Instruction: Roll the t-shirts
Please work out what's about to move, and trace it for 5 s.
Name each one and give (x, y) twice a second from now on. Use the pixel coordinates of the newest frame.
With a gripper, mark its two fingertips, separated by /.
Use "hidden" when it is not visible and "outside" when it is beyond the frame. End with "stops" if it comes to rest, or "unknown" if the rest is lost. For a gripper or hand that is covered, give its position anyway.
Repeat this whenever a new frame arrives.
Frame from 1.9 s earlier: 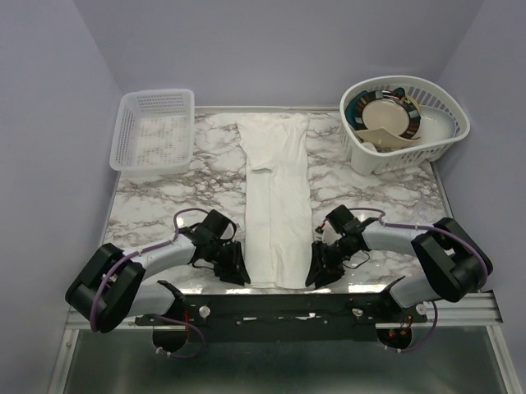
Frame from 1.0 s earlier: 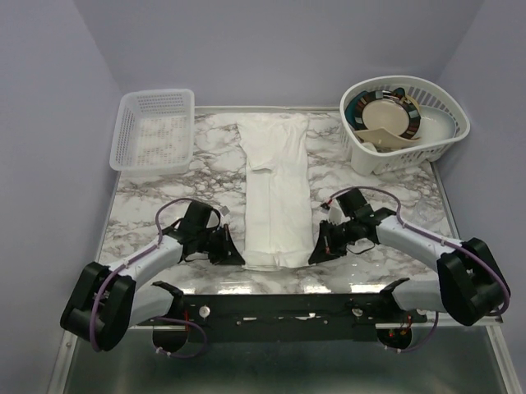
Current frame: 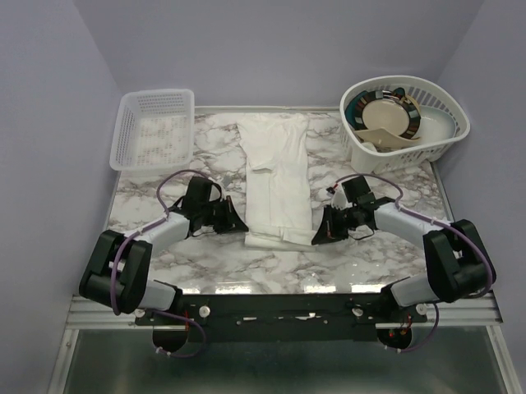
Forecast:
robot's left gripper: (247, 228)/(247, 228) (239, 225)/(245, 223) (245, 224)/(245, 224) (249, 233)/(249, 233) (252, 214)/(252, 214) (232, 203)/(238, 206) (223, 205)/(230, 208) (219, 205)/(226, 209) (222, 207)/(229, 215) (248, 220)/(250, 223) (262, 219)/(263, 219)
robot's right gripper: (314, 242)/(314, 242) (307, 233)/(316, 235) (308, 231)/(312, 223) (300, 243)/(301, 237) (291, 237)/(291, 232) (291, 219)/(291, 214) (290, 238)/(289, 233) (290, 236)/(289, 232) (295, 192)/(296, 189) (306, 202)/(308, 196) (310, 212)/(311, 206)

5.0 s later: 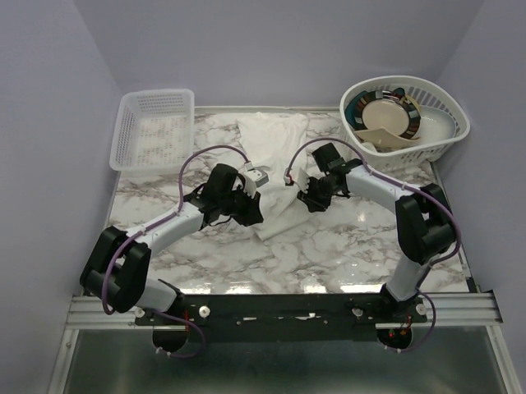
white t-shirt: (278, 172) (278, 172) (278, 179) (279, 182) (278, 182) (279, 182) (279, 182) (279, 182) (279, 180) stops
robot's left gripper: (262, 219)/(263, 219) (257, 211)/(262, 216) (250, 211)/(255, 220) (253, 230)/(253, 231) (256, 205)/(258, 209) (252, 223)/(254, 245) (254, 236)/(251, 251) (255, 239)/(255, 239) (260, 235)/(260, 235) (260, 228)/(260, 228) (261, 221)/(261, 221)
robot's right gripper: (310, 211)/(311, 205) (311, 212)/(311, 209) (307, 251)/(308, 249) (307, 240)/(307, 236) (306, 237)/(307, 232) (316, 255)/(314, 233) (313, 249)/(313, 227) (312, 256)/(310, 233) (302, 259)/(301, 231) (298, 260)/(297, 232) (294, 252)/(295, 226)

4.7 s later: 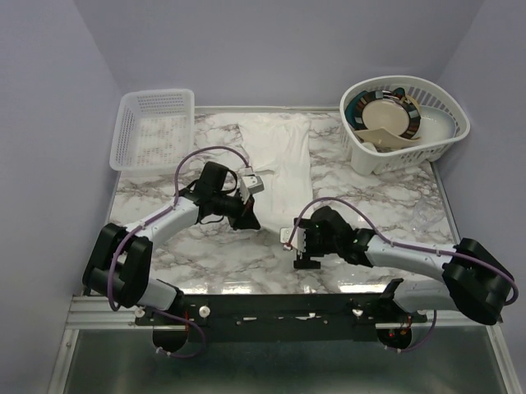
white t-shirt: (279, 177) (278, 177) (278, 177) (278, 178) (278, 179) (280, 184) (281, 192) stops
robot's left gripper: (261, 226)/(261, 226) (259, 222)/(259, 222) (244, 219)/(249, 235) (260, 230)/(261, 253) (262, 231)/(261, 245) (263, 239)/(263, 239) (261, 253)/(261, 253) (259, 234)/(259, 234) (257, 232)/(257, 232) (254, 227)/(254, 229) (251, 208)/(252, 225)
robot's right gripper: (298, 259)/(298, 231) (292, 242)/(292, 230) (292, 234)/(292, 234) (294, 238)/(294, 238) (295, 238)/(295, 237) (300, 245)/(300, 245) (305, 250)/(305, 250) (303, 238)/(303, 238) (301, 235)/(301, 235) (300, 233)/(300, 233) (302, 229)/(302, 229)

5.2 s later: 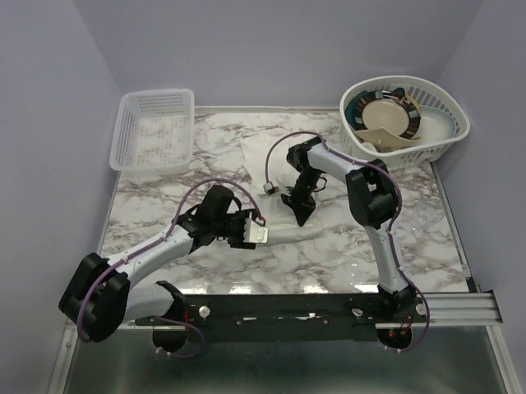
robot's left gripper: (258, 222)/(257, 240) (266, 231)/(263, 247) (263, 236)/(263, 236) (264, 224)/(264, 224) (262, 224)/(262, 224) (263, 219)/(263, 219) (264, 212)/(264, 212) (262, 214)/(262, 214) (256, 217)/(257, 242) (259, 212)/(261, 234) (261, 220)/(260, 234)
robot's right gripper: (300, 225)/(300, 225) (298, 223)/(298, 222) (300, 228)/(299, 221) (318, 216)/(319, 192) (300, 234)/(296, 208) (296, 238)/(292, 211) (293, 240)/(291, 216) (296, 229)/(296, 224) (298, 229)/(298, 229) stops

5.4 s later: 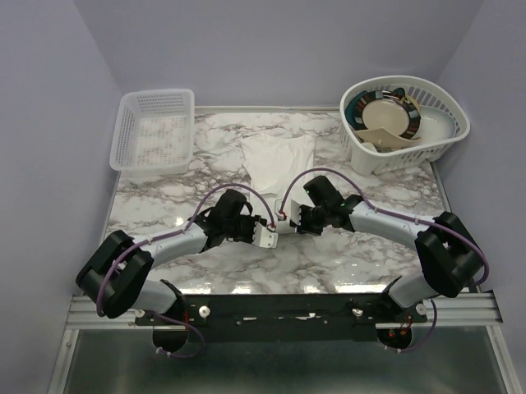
white t-shirt: (280, 184) (282, 193) (283, 201) (282, 201) (282, 199) (281, 198) (279, 196) stops
robot's left gripper: (262, 226)/(261, 232) (263, 236)/(263, 236) (265, 246)/(265, 246) (262, 234)/(262, 234) (260, 227)/(259, 230) (243, 211)/(243, 228) (260, 229)/(258, 251) (260, 234)/(259, 244) (261, 234)/(261, 234) (263, 225)/(263, 225) (264, 228)/(264, 228)
robot's right gripper: (299, 230)/(299, 230) (301, 238)/(301, 238) (307, 247)/(307, 247) (305, 237)/(305, 237) (302, 233)/(302, 233) (302, 232)/(302, 232) (300, 229)/(300, 229) (299, 229)/(299, 229) (300, 227)/(301, 218) (320, 235)/(321, 208) (300, 233)/(299, 207)

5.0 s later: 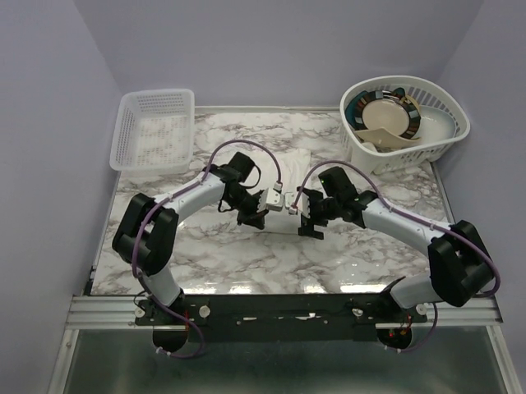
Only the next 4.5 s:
white t-shirt: (279, 192) (278, 191) (277, 191) (275, 191) (275, 191) (275, 192) (279, 196) (282, 203) stops
robot's left gripper: (264, 228)/(264, 228) (263, 225)/(263, 225) (261, 224)/(261, 225) (250, 208)/(252, 234) (257, 211)/(259, 237) (258, 217)/(257, 232) (259, 227)/(259, 227) (260, 239)/(260, 239) (257, 236)/(257, 236) (248, 226)/(248, 235)
robot's right gripper: (300, 233)/(299, 207) (301, 242)/(299, 216) (301, 229)/(301, 224) (299, 221)/(299, 221) (300, 224)/(300, 224) (300, 224)/(300, 224) (302, 230)/(302, 230) (307, 242)/(307, 242) (305, 237)/(305, 237) (302, 233)/(302, 233)

